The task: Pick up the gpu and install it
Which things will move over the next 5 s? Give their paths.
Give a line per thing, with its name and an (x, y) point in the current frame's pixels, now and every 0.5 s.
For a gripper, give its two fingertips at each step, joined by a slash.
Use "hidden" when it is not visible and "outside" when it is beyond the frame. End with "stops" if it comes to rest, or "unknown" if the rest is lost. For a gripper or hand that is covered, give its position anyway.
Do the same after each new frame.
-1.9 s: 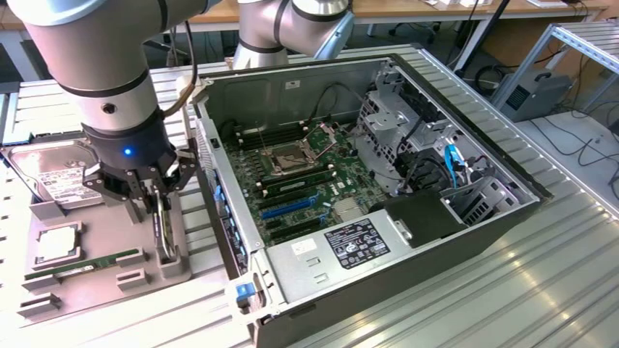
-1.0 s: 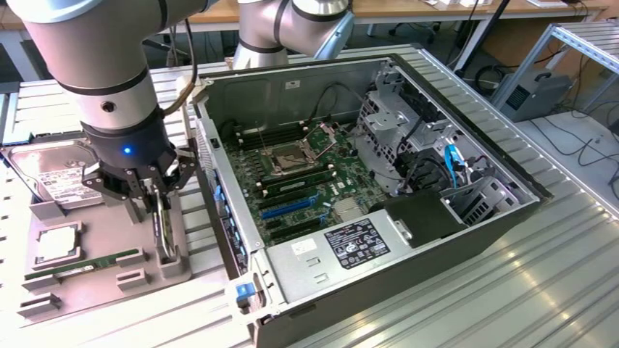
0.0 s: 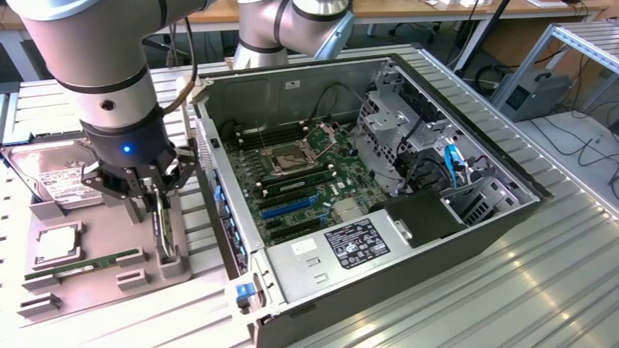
graphics card: (161, 224) (161, 224) (161, 222) (161, 220) (160, 217) (158, 214) stops
gripper: (165, 204)/(153, 207) (165, 204)/(153, 206) (165, 202)/(152, 205) (164, 199)/(151, 202) (163, 198)/(150, 200) (162, 193)/(149, 196) (161, 191)/(148, 194) stops

